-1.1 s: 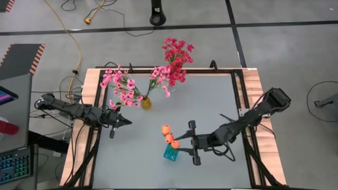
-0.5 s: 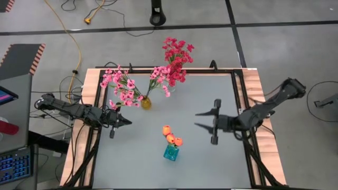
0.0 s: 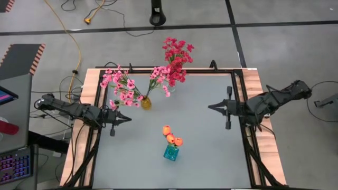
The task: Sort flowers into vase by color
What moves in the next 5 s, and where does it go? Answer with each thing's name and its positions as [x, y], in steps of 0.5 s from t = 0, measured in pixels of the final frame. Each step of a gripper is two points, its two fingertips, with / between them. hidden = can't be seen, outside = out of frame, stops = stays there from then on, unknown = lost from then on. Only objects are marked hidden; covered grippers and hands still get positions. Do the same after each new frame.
robot's left gripper: [132, 120]/[132, 120] [128, 117]/[128, 117] [128, 111]/[128, 111] [131, 110]/[131, 110] [132, 108]/[132, 108] stops
robot's right gripper: [208, 107]/[208, 107] [211, 107]/[211, 106] [206, 108]/[206, 107] [206, 103]/[206, 103] [207, 102]/[207, 101] [207, 103]/[207, 103] [210, 95]/[210, 95] [213, 96]/[213, 96] [213, 95]/[213, 95] [212, 98]/[212, 97] [210, 111]/[210, 110]

